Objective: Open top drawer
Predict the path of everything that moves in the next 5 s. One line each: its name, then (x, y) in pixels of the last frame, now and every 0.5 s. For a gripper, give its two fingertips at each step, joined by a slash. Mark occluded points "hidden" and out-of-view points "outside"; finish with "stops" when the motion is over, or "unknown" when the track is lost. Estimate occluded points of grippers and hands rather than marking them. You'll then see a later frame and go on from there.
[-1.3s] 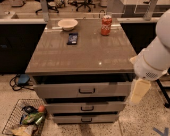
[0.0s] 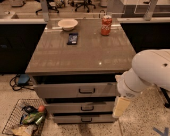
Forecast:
gray top drawer: (85, 86) (85, 86) (85, 86) (85, 86) (85, 86) (85, 86) (85, 86) (85, 86) (85, 89) (85, 91) (85, 91)
robot gripper with yellow fingers: (116, 77)/(115, 117) (105, 82)/(107, 120) (97, 85)/(101, 122) (92, 88)/(97, 125) (89, 90)/(94, 126) (86, 89)/(92, 126) (85, 89)/(91, 124) (86, 89)/(90, 119) (88, 96)/(89, 112) (89, 100)/(89, 107) (88, 100)/(89, 107)

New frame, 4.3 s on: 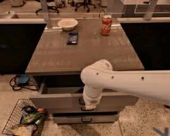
gray top drawer: (85, 92) (85, 91) (85, 93) (85, 95) (85, 96) (85, 98) (85, 99) (85, 101) (86, 103) (85, 101) (85, 98)
robot gripper with yellow fingers: (88, 101)/(89, 108) (89, 100)/(89, 107) (89, 104)/(89, 110) (89, 108)/(90, 115) (89, 111)/(90, 119) (89, 114)/(90, 122) (90, 118)/(90, 127) (90, 121)/(90, 131) (90, 125)/(91, 134) (90, 119)/(93, 135) (89, 112)/(95, 135)

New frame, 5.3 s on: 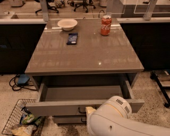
robot gripper with yellow fingers: (88, 108)/(97, 135) (88, 107)/(97, 135) (90, 99)/(99, 135) (93, 92)/(101, 127) (95, 94)/(100, 114) (97, 99)/(99, 109) (97, 97)/(99, 103) (98, 91)/(99, 96) (100, 89)/(101, 93) (101, 92)/(103, 97) (103, 97)/(104, 102)

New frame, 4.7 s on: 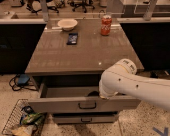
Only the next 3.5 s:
gray top drawer: (85, 94) (85, 99) (86, 104) (86, 107) (86, 107) (86, 108) (86, 108) (86, 120)
robot gripper with yellow fingers: (102, 93)/(103, 98) (104, 99)/(105, 105) (107, 107)/(108, 113) (107, 112)/(109, 118) (107, 112)/(109, 118) (108, 112)/(110, 119) (108, 112)/(110, 119) (106, 96)/(113, 135)

